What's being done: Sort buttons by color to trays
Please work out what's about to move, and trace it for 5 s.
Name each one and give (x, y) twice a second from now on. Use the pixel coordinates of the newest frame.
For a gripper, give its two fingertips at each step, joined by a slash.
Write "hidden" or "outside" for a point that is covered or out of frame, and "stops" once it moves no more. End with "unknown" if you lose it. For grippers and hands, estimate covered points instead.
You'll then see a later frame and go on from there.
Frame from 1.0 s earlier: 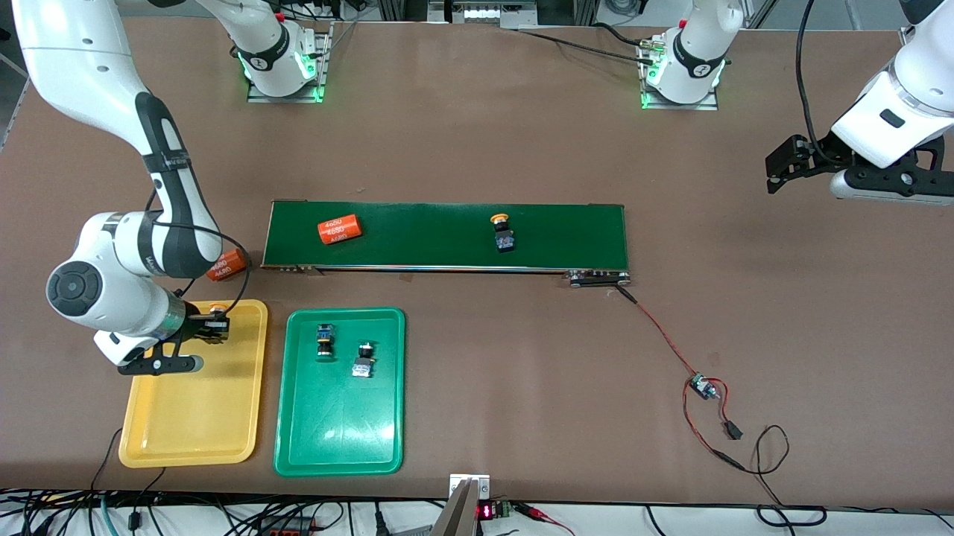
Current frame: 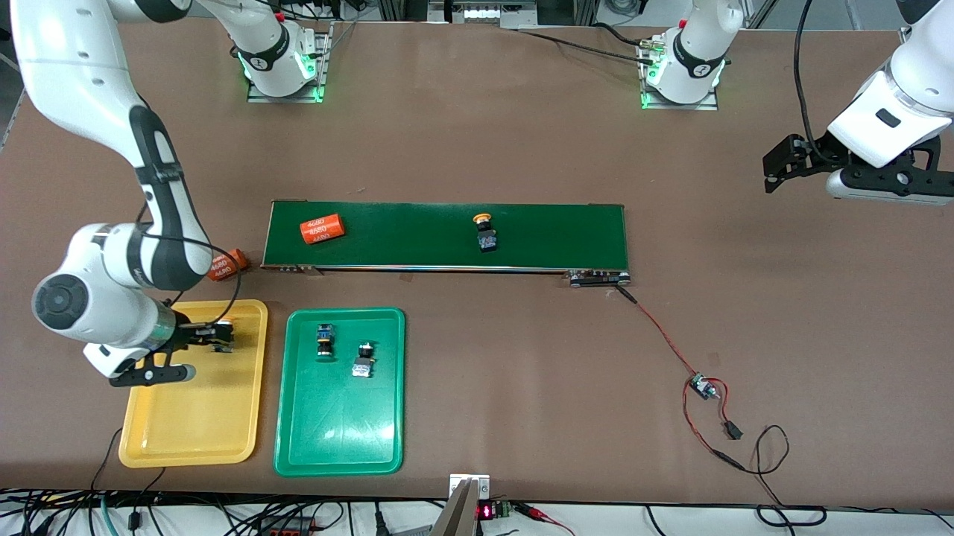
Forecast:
yellow push button: (484, 232) (477, 232) (467, 231) hidden hidden hidden hidden hidden hidden (294, 295) (210, 317)
orange cylinder: (322, 229) (313, 228) hidden hidden hidden (276, 227) (267, 226) (254, 236) (253, 265) (264, 279) (265, 279)
robot's right gripper: (187, 345)/(223, 342) (215, 317)/(261, 313) (301, 281)/(346, 277) (374, 245)/(418, 243) (405, 233)/(448, 232) (412, 236)/(453, 235) (412, 243)/(450, 242) (419, 246)/(437, 246) (394, 269)/(412, 271) (281, 320)/(299, 323) (185, 329)/(205, 325)

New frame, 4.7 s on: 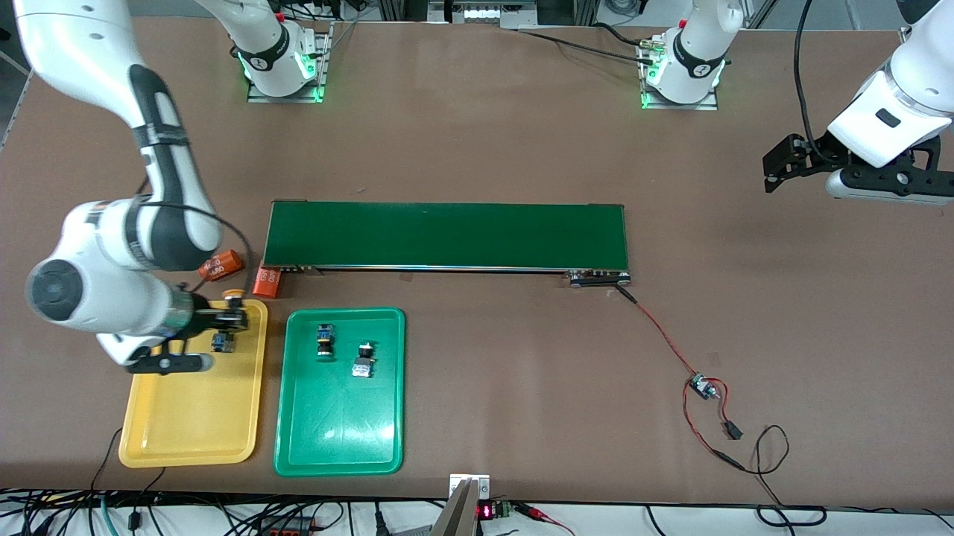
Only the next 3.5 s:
yellow push button: (234, 308) (188, 324) (173, 343) (176, 359) stops
robot's right gripper: (223, 325)/(242, 325) (175, 335)/(194, 330) (165, 369)/(184, 364) (155, 367)/(194, 358) (137, 326)/(185, 323) (55, 254)/(113, 257) (10, 202)/(72, 210) (14, 196)/(74, 203)

